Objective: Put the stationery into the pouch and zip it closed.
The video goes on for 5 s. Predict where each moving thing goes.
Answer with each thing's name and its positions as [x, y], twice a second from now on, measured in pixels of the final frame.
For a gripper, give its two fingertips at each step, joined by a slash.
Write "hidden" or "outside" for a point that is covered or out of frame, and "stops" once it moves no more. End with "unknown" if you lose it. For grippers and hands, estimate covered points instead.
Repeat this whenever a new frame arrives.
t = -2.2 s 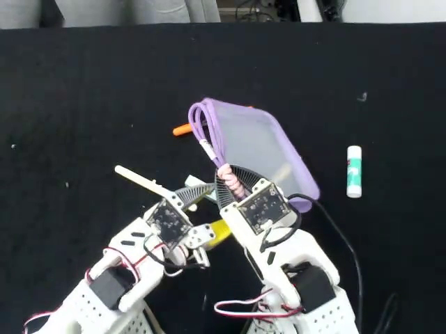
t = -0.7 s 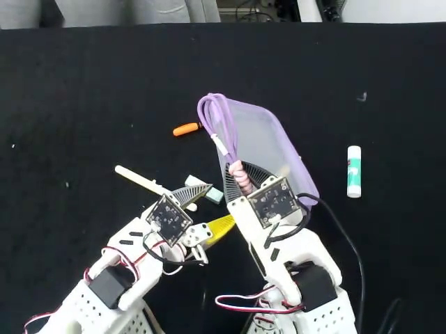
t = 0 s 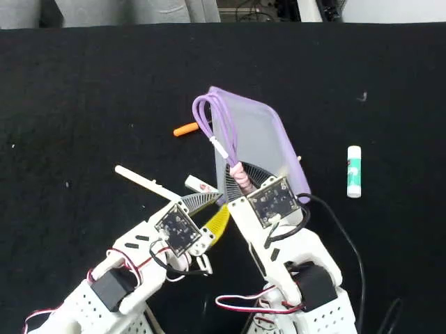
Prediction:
purple mesh zip pouch: [259, 149] [256, 145] [258, 147] [260, 149] [261, 149] [261, 149] [262, 147] [262, 147] [261, 144] [256, 136] [254, 133]
left gripper: [223, 193]/[229, 203] [223, 193]/[226, 197] [224, 192]/[232, 204] [225, 191]/[238, 211] [221, 191]/[241, 215] [216, 193]/[242, 218] [214, 186]/[240, 211] [215, 184]/[240, 209] [217, 178]/[238, 201] [214, 169]/[223, 178] [212, 171]/[217, 174]

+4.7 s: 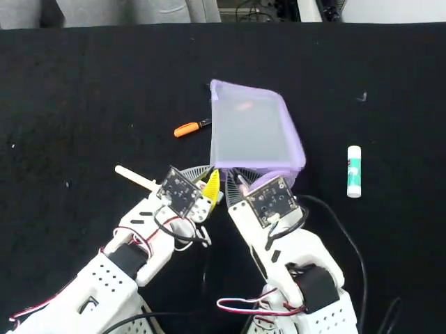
purple mesh zip pouch: [254, 132] [254, 134] [254, 131] [258, 136] [260, 138] [260, 137] [265, 130] [265, 137] [263, 148] [262, 154] [262, 154]
left gripper: [213, 166]/[217, 169] [212, 174]/[216, 177] [185, 162]/[217, 173] [196, 164]/[227, 180] [198, 164]/[224, 179] [194, 164]/[217, 176] [190, 165]/[223, 185] [184, 160]/[220, 180] [178, 154]/[214, 172] [171, 148]/[208, 165] [163, 145]/[201, 160]
right gripper: [228, 170]/[234, 168] [229, 171]/[235, 168] [229, 170]/[235, 168] [230, 172]/[235, 169] [230, 173]/[236, 170] [230, 167]/[235, 164] [232, 150]/[237, 147] [230, 149]/[236, 145] [226, 153]/[234, 148] [226, 167]/[240, 154] [231, 193]/[253, 170]

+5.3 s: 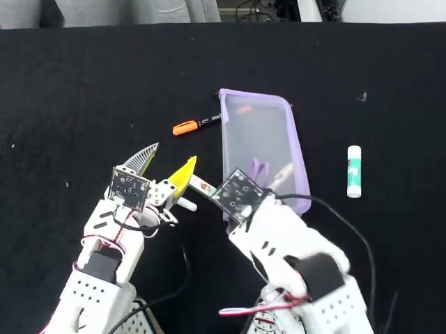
purple mesh zip pouch: [262, 154] [262, 154] [262, 154] [262, 154] [262, 154] [262, 152] [263, 152] [264, 152] [264, 150] [263, 144] [265, 141]
left gripper: [158, 143]/[197, 156] [158, 143]/[197, 156] [158, 143]/[197, 156] [158, 143]/[196, 155] [158, 143]/[197, 156] [119, 147]/[158, 151] [80, 158]/[119, 153] [72, 161]/[111, 154] [72, 161]/[111, 154] [77, 160]/[116, 154] [102, 155]/[141, 156]
right gripper: [233, 207]/[260, 182] [239, 210]/[263, 188] [254, 212]/[268, 188] [244, 215]/[249, 191] [243, 211]/[247, 190] [243, 206]/[247, 191] [246, 205]/[249, 193] [252, 206]/[255, 195] [255, 205]/[257, 197] [255, 188]/[258, 182] [256, 169]/[259, 164]

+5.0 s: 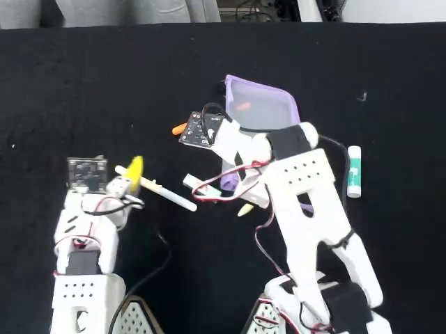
purple mesh zip pouch: [265, 141] [265, 140] [265, 140] [262, 141] [261, 141] [261, 138] [260, 137] [259, 138] [254, 135] [246, 131] [239, 128]
left gripper: [102, 155]/[141, 156] [164, 166]/[199, 181] [188, 166]/[224, 185] [194, 166]/[227, 188] [193, 167]/[227, 188] [194, 157]/[228, 177] [198, 152]/[225, 167] [205, 153]/[217, 160] [200, 150]/[207, 153] [188, 144]/[194, 147] [176, 138]/[182, 141]
right gripper: [256, 169]/[259, 164] [256, 169]/[259, 164] [256, 169]/[259, 164] [251, 171]/[254, 166] [251, 171]/[255, 166] [252, 170]/[255, 165] [253, 169]/[256, 164] [253, 167]/[257, 163] [260, 166]/[264, 161] [270, 165]/[274, 160] [281, 163]/[285, 159]

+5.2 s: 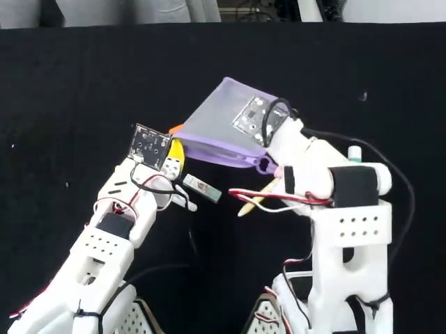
purple mesh zip pouch: [236, 126] [237, 127] [238, 127] [248, 132] [247, 132] [260, 134] [260, 133] [244, 126] [203, 112] [154, 101] [123, 103]
left gripper: [171, 136]/[177, 138] [173, 136]/[179, 139] [175, 136]/[180, 139] [192, 146]/[198, 150] [196, 144]/[222, 157] [204, 140]/[226, 151] [206, 134]/[215, 138] [194, 125]/[200, 128] [152, 110]/[158, 113] [104, 98]/[110, 101] [78, 99]/[84, 103]
right gripper: [285, 163]/[289, 158] [290, 163]/[294, 158] [295, 163]/[300, 158] [296, 163]/[300, 158] [296, 163]/[300, 158] [291, 166]/[306, 152] [288, 168]/[313, 148] [289, 166]/[317, 145] [293, 160]/[321, 141] [302, 148]/[333, 136] [306, 137]/[340, 137]

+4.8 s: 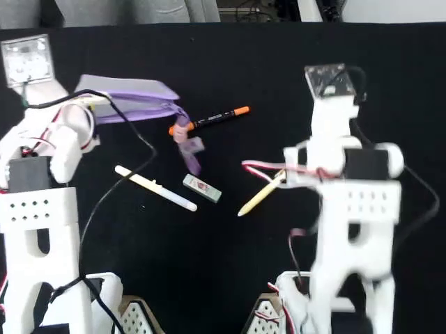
purple mesh zip pouch: [127, 99] [117, 109] [119, 113] [123, 112] stops
yellow pen: [270, 186] [270, 186] [270, 186] [270, 186] [269, 184] [270, 182] [271, 151] [247, 106] [217, 81] [206, 73] [176, 81]
left gripper: [82, 95]/[88, 99] [72, 105]/[78, 109] [75, 111]/[81, 115] [78, 115]/[83, 118] [79, 117]/[84, 120] [79, 119]/[84, 123] [79, 120]/[84, 123] [79, 120]/[84, 123] [79, 120]/[84, 123] [79, 120]/[84, 123] [83, 121]/[89, 124]
right gripper: [311, 136]/[345, 133] [298, 140]/[332, 143] [285, 151]/[314, 163] [283, 158]/[304, 174] [288, 159]/[299, 170] [286, 152]/[295, 160] [287, 119]/[296, 126] [257, 73]/[266, 78] [219, 44]/[232, 46] [209, 36]/[225, 38] [175, 52]/[194, 52]

